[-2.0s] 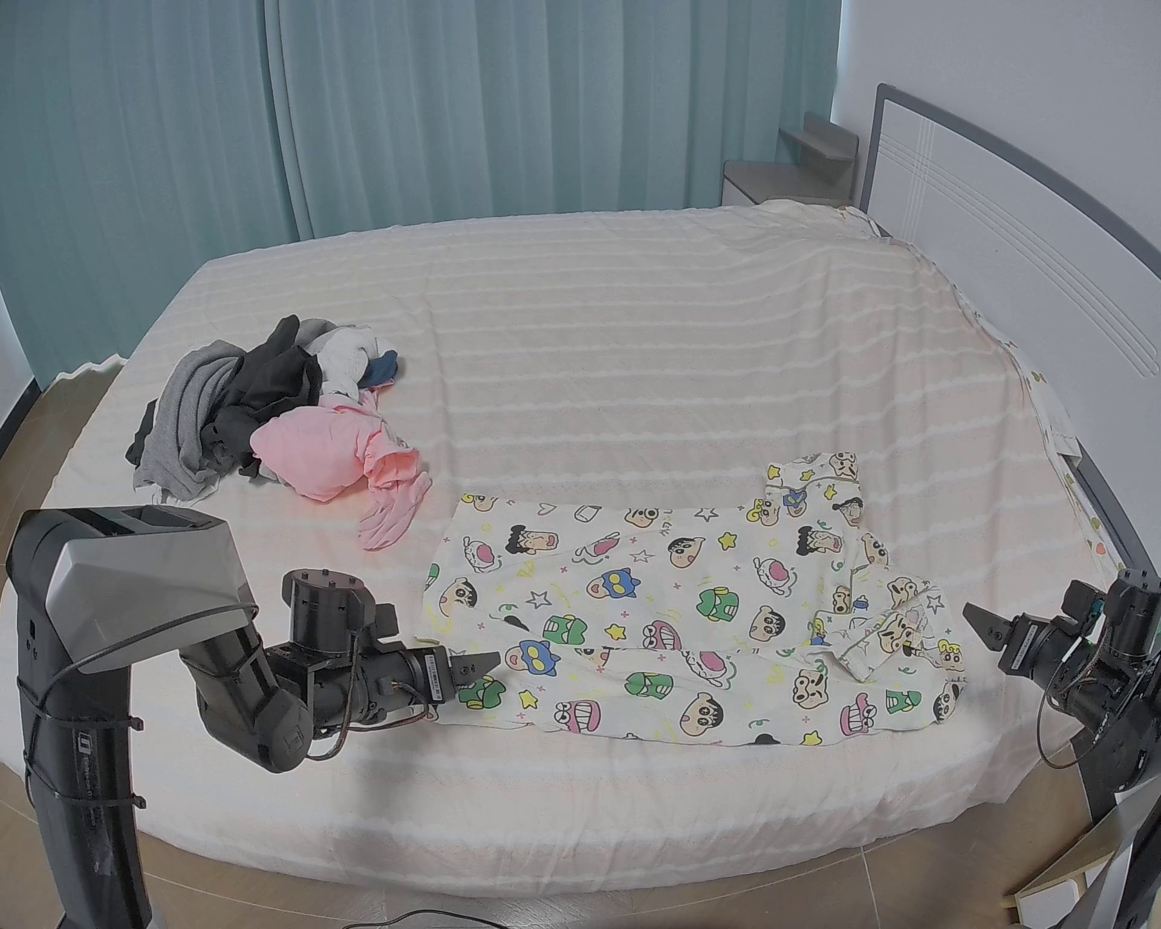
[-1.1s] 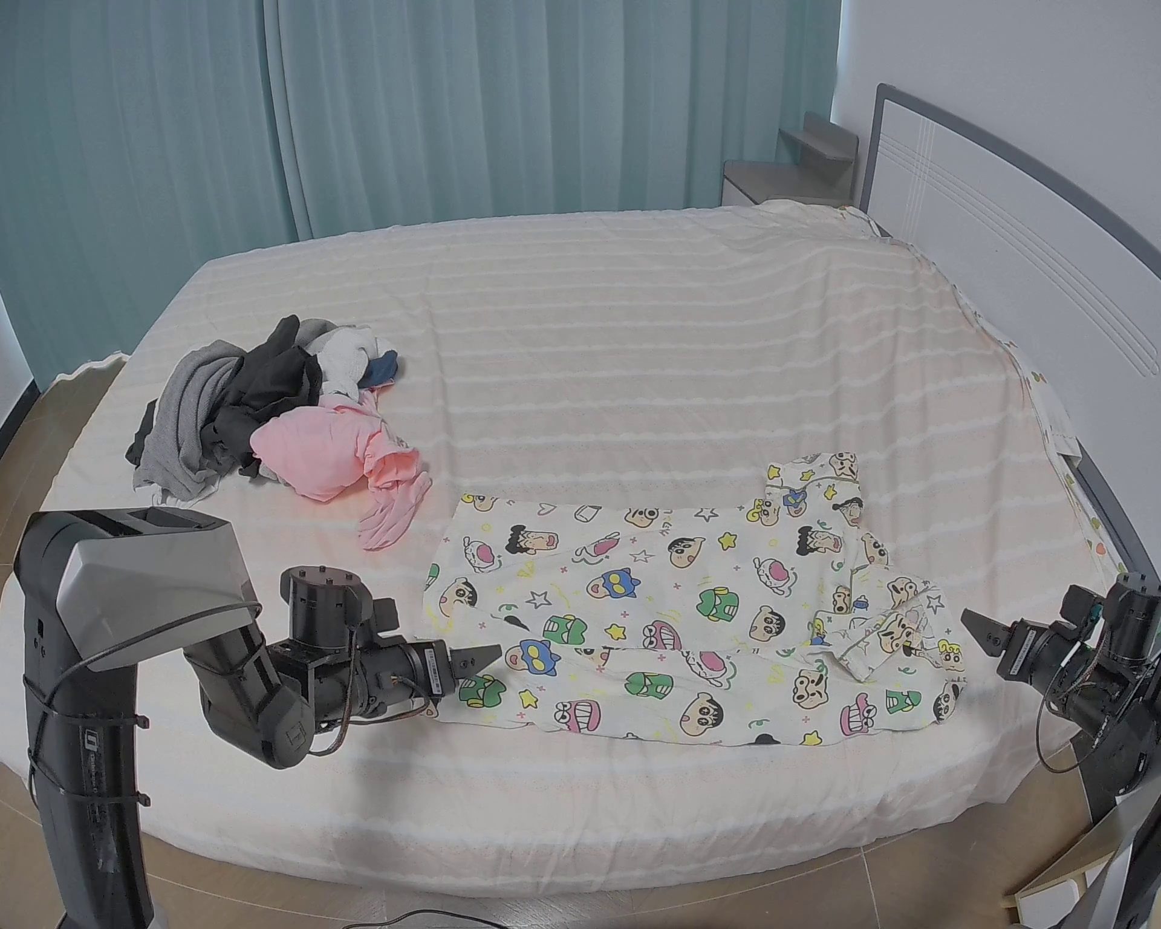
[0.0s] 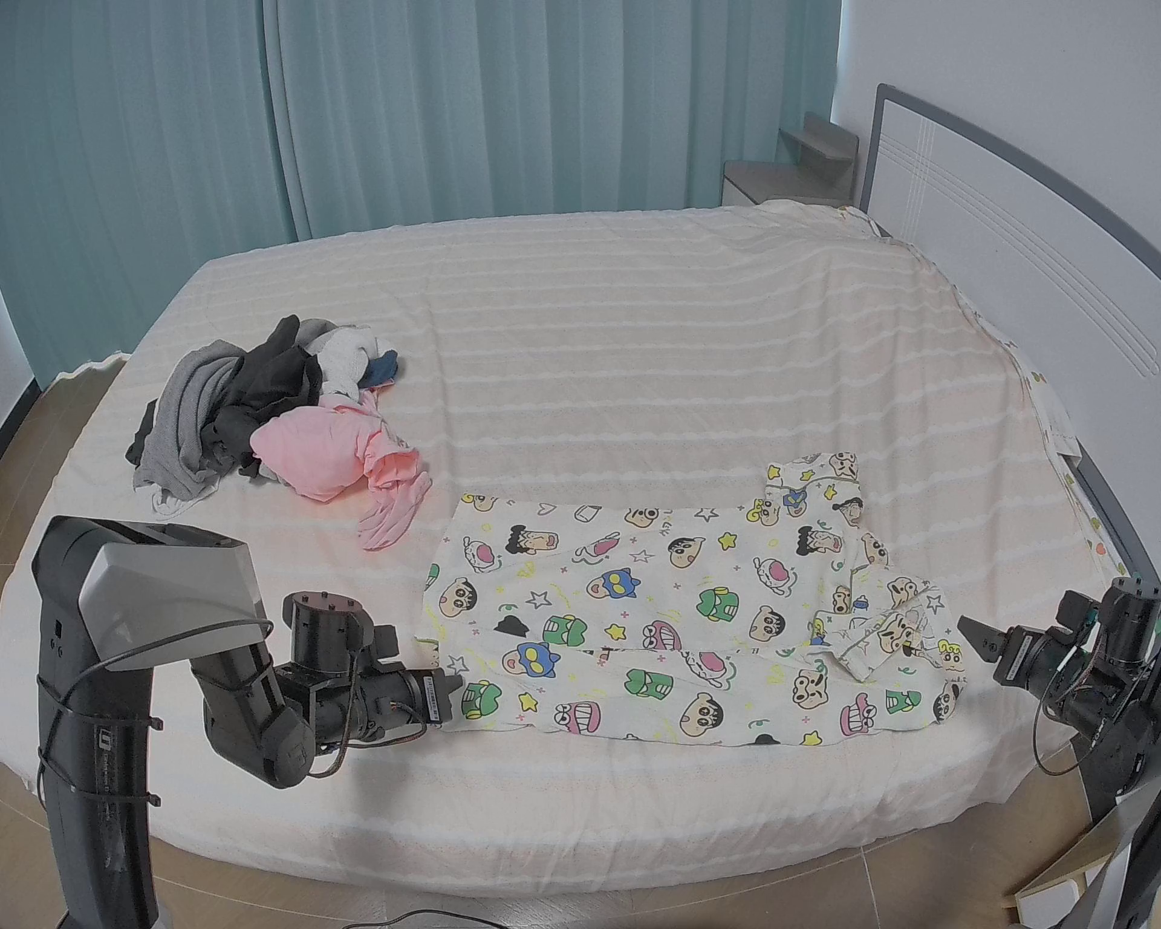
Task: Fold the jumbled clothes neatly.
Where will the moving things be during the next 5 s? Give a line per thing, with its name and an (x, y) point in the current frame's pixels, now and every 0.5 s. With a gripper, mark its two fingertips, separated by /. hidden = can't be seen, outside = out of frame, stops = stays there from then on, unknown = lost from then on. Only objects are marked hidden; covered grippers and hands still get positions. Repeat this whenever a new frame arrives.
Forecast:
robot's left gripper: (454, 675)/(457, 675) (441, 700)/(444, 700) (426, 698)/(442, 698) (383, 658)/(443, 626) (337, 646)/(360, 566) (328, 635)/(342, 553) (332, 647)/(346, 568) (335, 653)/(350, 575) (336, 657)/(353, 579) stops
robot's right gripper: (965, 611)/(1020, 622) (962, 620)/(1016, 631) (955, 625)/(1008, 639) (894, 621)/(936, 657) (844, 635)/(888, 675) (829, 617)/(873, 656) (855, 634)/(857, 637) (874, 636)/(876, 638) (882, 668)/(884, 669) (884, 706)/(887, 707) (879, 722)/(882, 723)

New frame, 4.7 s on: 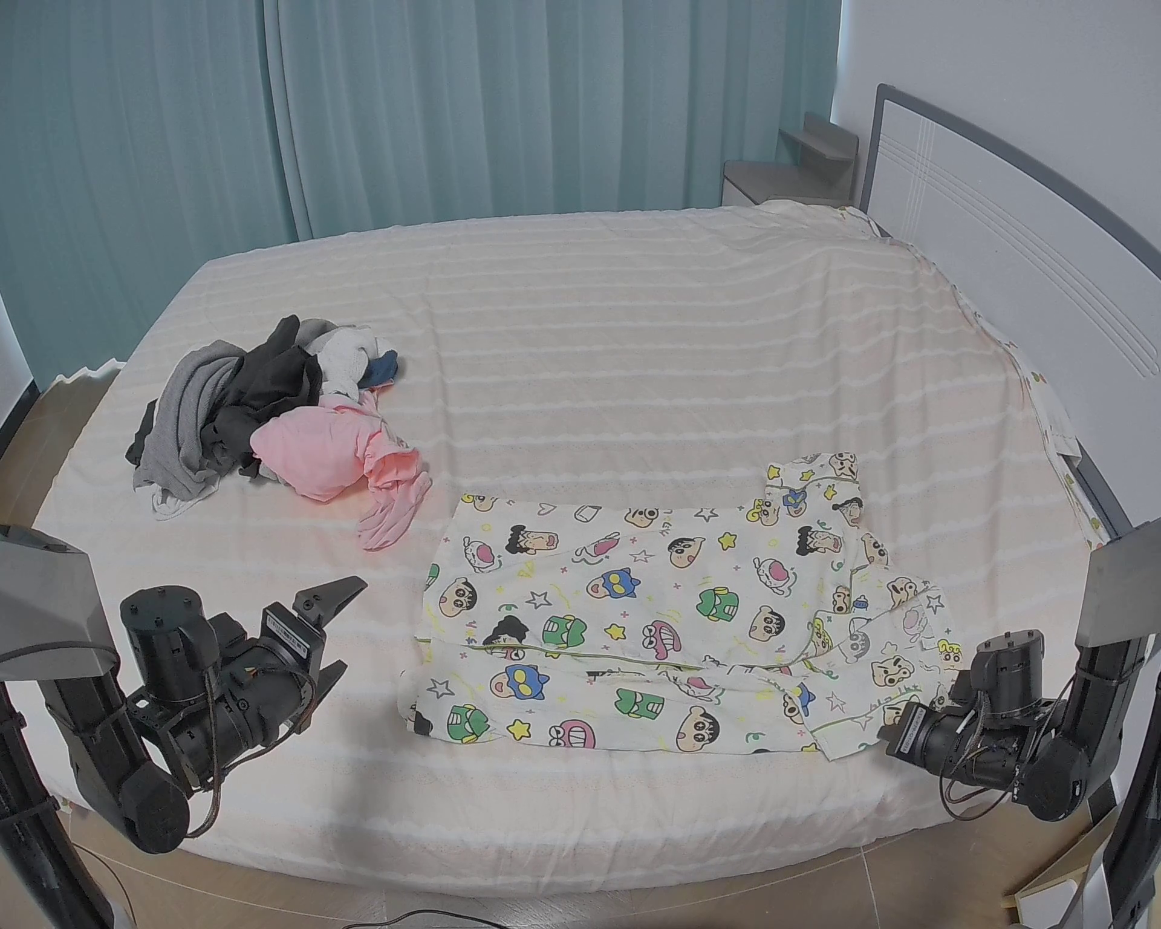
white cartoon-print pajama shirt: (682, 626) (682, 626) (682, 626) (679, 646) (677, 666) (649, 679) (606, 693) (596, 715) (598, 736) stops
robot's left gripper: (339, 661)/(356, 583) (346, 671)/(366, 595) (370, 688)/(401, 620) (394, 703)/(436, 644) (398, 706)/(441, 646) (404, 706)/(449, 647) (396, 692)/(440, 631) (385, 684)/(427, 622) (372, 676)/(416, 616) (330, 669)/(392, 644) (328, 617)/(395, 608)
robot's right gripper: (881, 721)/(884, 722) (870, 722)/(892, 730) (894, 684)/(950, 709) (907, 665)/(962, 692) (905, 664)/(960, 690) (905, 662)/(960, 688) (904, 662)/(960, 687) (903, 661)/(958, 686) (899, 661)/(954, 686) (899, 653)/(955, 677) (904, 641)/(961, 663)

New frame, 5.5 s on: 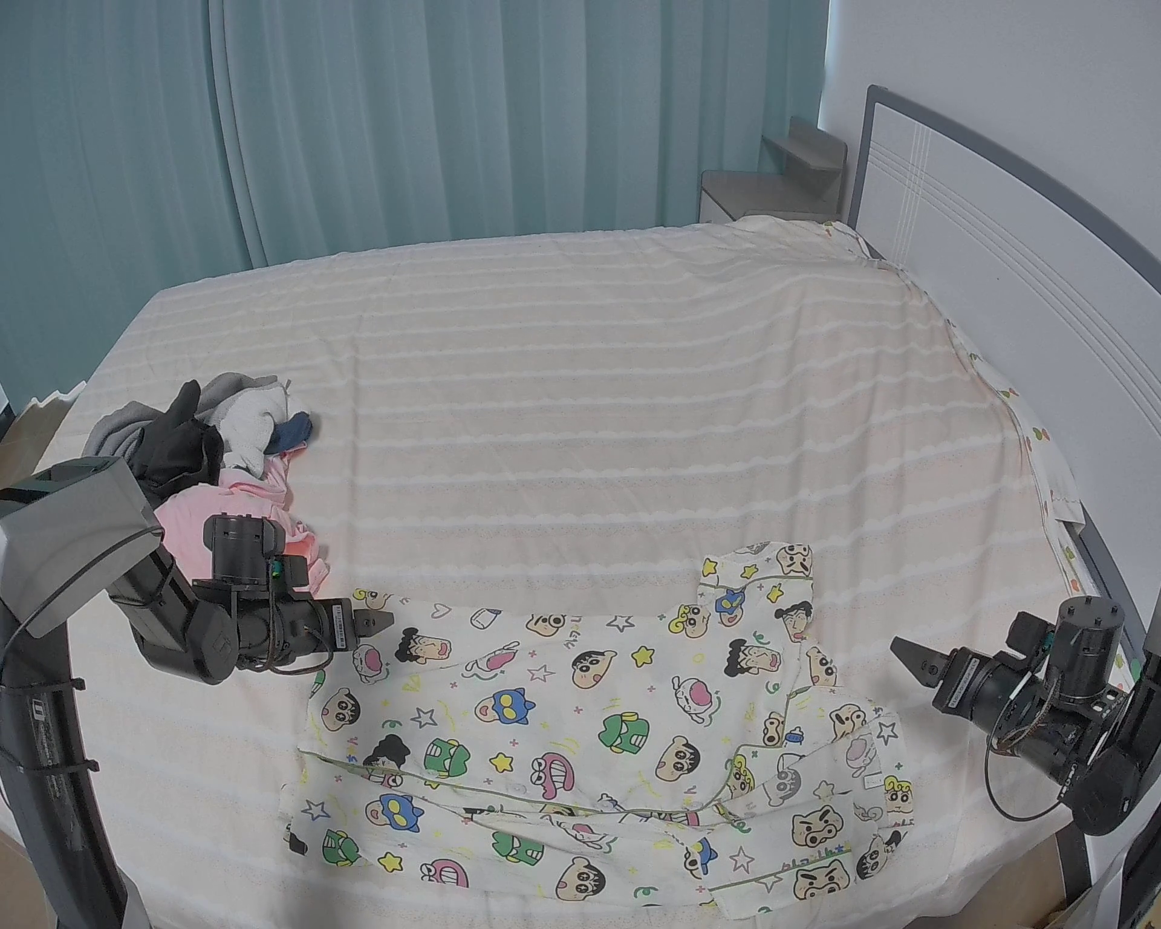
robot's left gripper: (319, 619)/(386, 616) (330, 641)/(396, 638) (333, 635)/(398, 629) (381, 627)/(385, 626) (363, 599)/(366, 598) (339, 592)/(342, 590) (339, 595)/(342, 594) (339, 596)/(342, 595) stops
robot's right gripper: (898, 632)/(956, 651) (891, 632)/(950, 650) (890, 633)/(949, 651) (887, 638)/(947, 653) (845, 587)/(904, 606) (802, 565)/(856, 579) (761, 573)/(814, 585) (772, 564)/(775, 564) (785, 525)/(788, 525) (776, 531)/(829, 539) (776, 581)/(826, 576)

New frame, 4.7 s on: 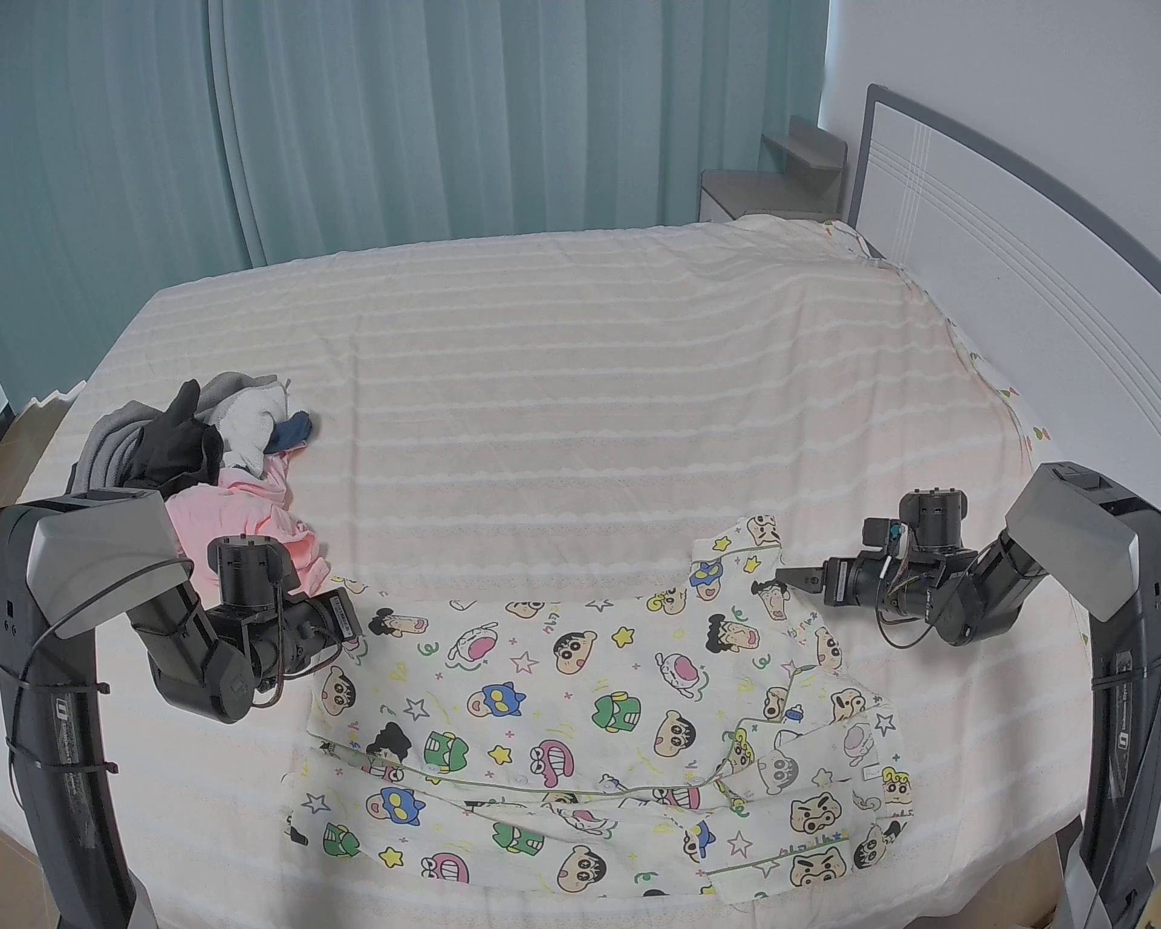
white cartoon-print pajama shirt: (597, 735) (597, 735) (597, 735) (597, 735) (597, 737) (598, 748) (603, 768) (607, 782) stops
robot's left gripper: (340, 603)/(343, 602) (343, 605)/(346, 604) (344, 608)/(347, 606) (342, 595)/(345, 594) (335, 589)/(338, 588) (326, 606)/(329, 606) (338, 678)/(342, 678) (353, 733)/(357, 734) (346, 752)/(350, 752) (347, 762)/(351, 763) (349, 762)/(353, 763)
robot's right gripper: (780, 565)/(831, 563) (765, 589)/(814, 582) (750, 598)/(793, 588) (786, 592)/(788, 592) (801, 598)/(803, 597) (819, 635)/(821, 634) (839, 693)/(841, 692) (847, 728)/(849, 727) (858, 745)/(859, 744) (858, 733)/(863, 729) (841, 715)/(876, 686)

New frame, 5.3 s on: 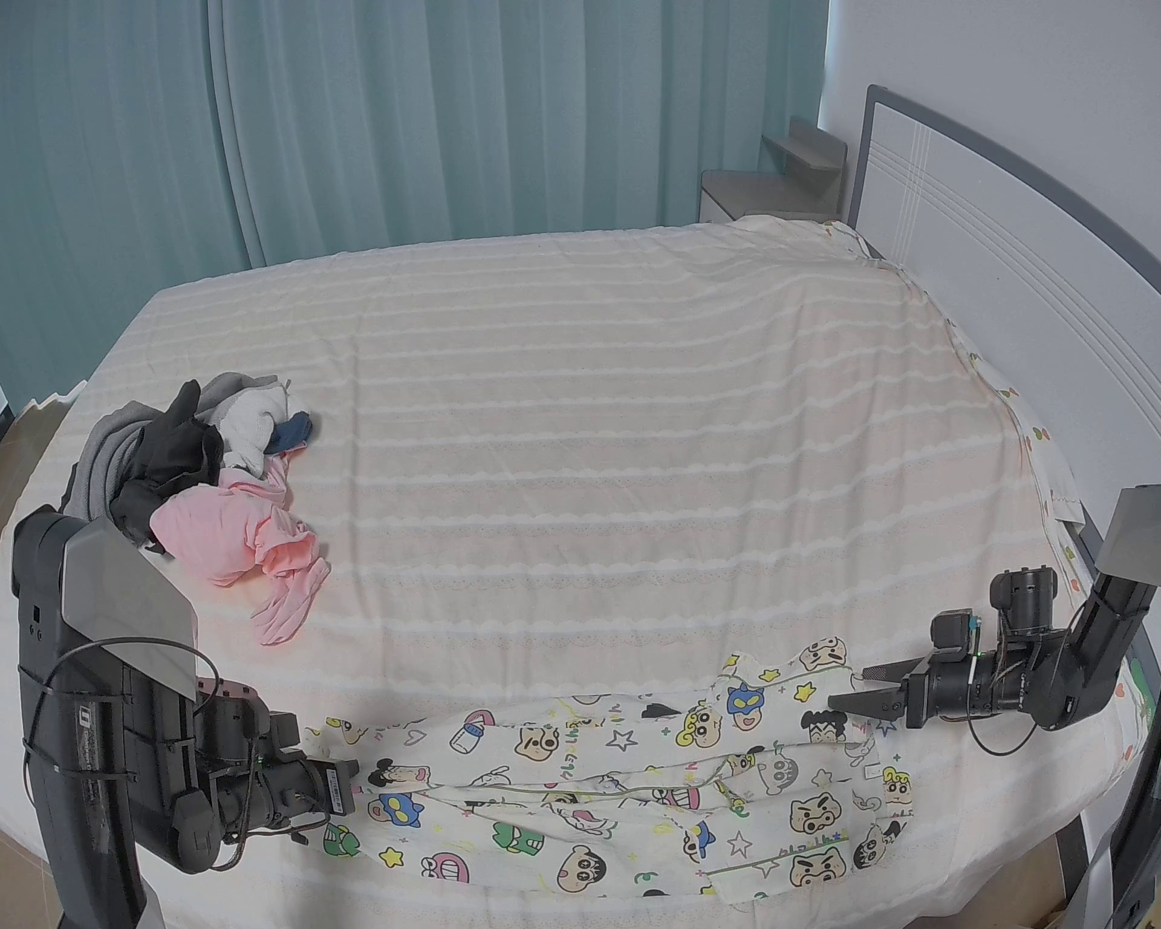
robot's left gripper: (350, 763)/(354, 764) (350, 764)/(354, 765) (350, 764)/(354, 764) (345, 766)/(349, 767) (346, 776)/(350, 777) (335, 779)/(365, 785) (293, 749)/(354, 727) (278, 733)/(329, 695) (273, 724)/(316, 676) stops
robot's right gripper: (828, 692)/(863, 665) (792, 707)/(830, 681) (823, 725)/(824, 724) (836, 747)/(838, 745) (850, 762)/(851, 760) (850, 775)/(852, 773) (853, 771)/(855, 770) (840, 787)/(877, 757) (866, 725)/(905, 694) (840, 715)/(881, 682) (848, 693)/(851, 691)

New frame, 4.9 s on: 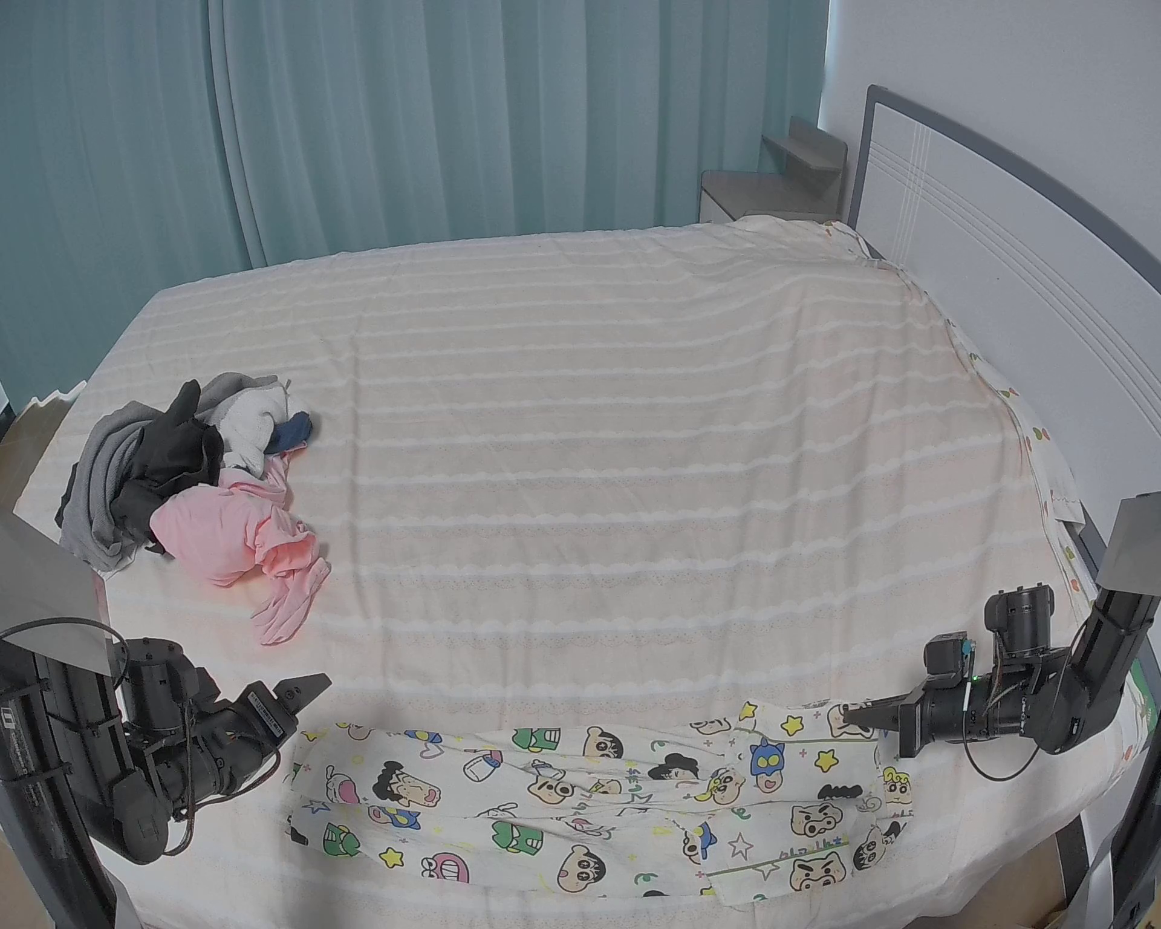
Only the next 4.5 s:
white cartoon-print pajama shirt: (604, 806) (604, 804) (604, 804) (604, 804) (605, 803) (606, 795) (605, 779) (604, 762) stops
robot's left gripper: (279, 728)/(322, 680) (279, 730)/(322, 682) (282, 731)/(327, 683) (284, 731)/(329, 684) (286, 732)/(330, 685) (293, 734)/(340, 689) (299, 736)/(363, 719) (303, 742)/(372, 735) (308, 722)/(372, 717) (332, 729)/(393, 726)
robot's right gripper: (845, 705)/(848, 703) (846, 685)/(848, 683) (818, 675)/(866, 641) (769, 672)/(823, 649) (770, 737)/(824, 724) (794, 675)/(848, 662) (962, 567)/(1021, 580) (1031, 533)/(1088, 554) (1029, 540)/(1086, 559) (1016, 551)/(1074, 568)

